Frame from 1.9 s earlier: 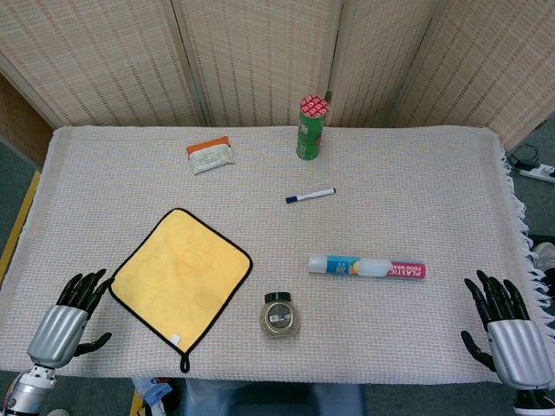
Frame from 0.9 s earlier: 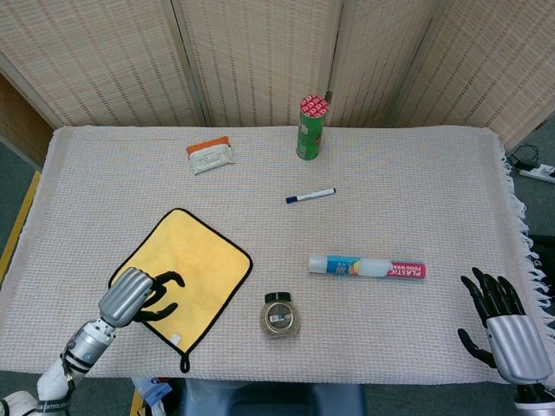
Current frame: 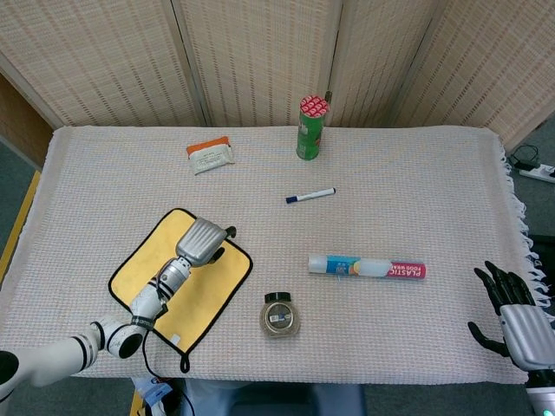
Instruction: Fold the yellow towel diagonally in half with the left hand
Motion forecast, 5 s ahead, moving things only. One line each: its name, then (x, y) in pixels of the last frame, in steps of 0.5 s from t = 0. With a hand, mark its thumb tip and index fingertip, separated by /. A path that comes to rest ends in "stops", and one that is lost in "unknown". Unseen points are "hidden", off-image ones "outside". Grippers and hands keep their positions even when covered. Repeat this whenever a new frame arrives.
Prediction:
left robot hand: (223, 250)/(233, 237) (222, 241)/(230, 231) (216, 239)/(223, 231) (214, 239)/(219, 234) (214, 239)/(219, 234) (214, 241)/(217, 236) (212, 241)/(215, 237) (211, 243)/(213, 238) (206, 245)/(208, 242) (198, 247)/(200, 243) (180, 268)/(181, 263)
right robot hand: (470, 323)/(475, 270) (473, 320)/(479, 266) (473, 318)/(480, 265) (473, 318)/(480, 264) (472, 319)/(478, 266) (471, 320)/(477, 266) (470, 320)/(475, 267) (467, 321)/(472, 267) (467, 322)/(471, 268) (465, 323)/(469, 269) (461, 326)/(464, 272)

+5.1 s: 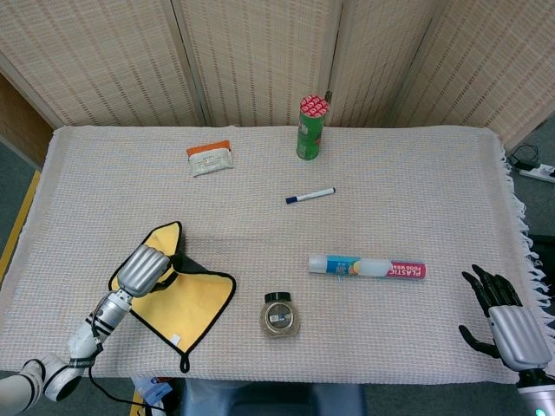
yellow towel with black backing: (173, 289) (169, 293) (166, 295) stops
left robot hand: (176, 273)/(177, 268) (161, 289)/(162, 283) (153, 297)/(154, 292) (149, 302)/(150, 297) (148, 310)/(149, 304) (150, 316)/(152, 308) (145, 315)/(154, 299) (147, 303)/(157, 285) (165, 278)/(173, 266) (171, 267)/(179, 258) (165, 265)/(171, 257)
right robot hand: (460, 327)/(463, 273) (454, 334)/(454, 280) (448, 336)/(449, 282) (443, 337)/(441, 283) (440, 339)/(435, 286) (440, 341)/(435, 288) (440, 341)/(434, 287) (440, 340)/(435, 286) (443, 335)/(440, 282) (445, 333)/(442, 281) (447, 332)/(444, 280)

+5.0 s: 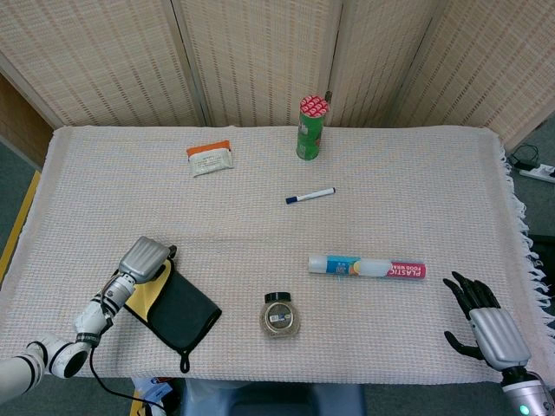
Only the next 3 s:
left robot hand: (165, 265)/(171, 257) (163, 266)/(166, 262) (152, 262)/(154, 257) (130, 269)/(132, 263) (114, 273)/(115, 266) (111, 280)/(112, 274) (109, 277)/(117, 260)

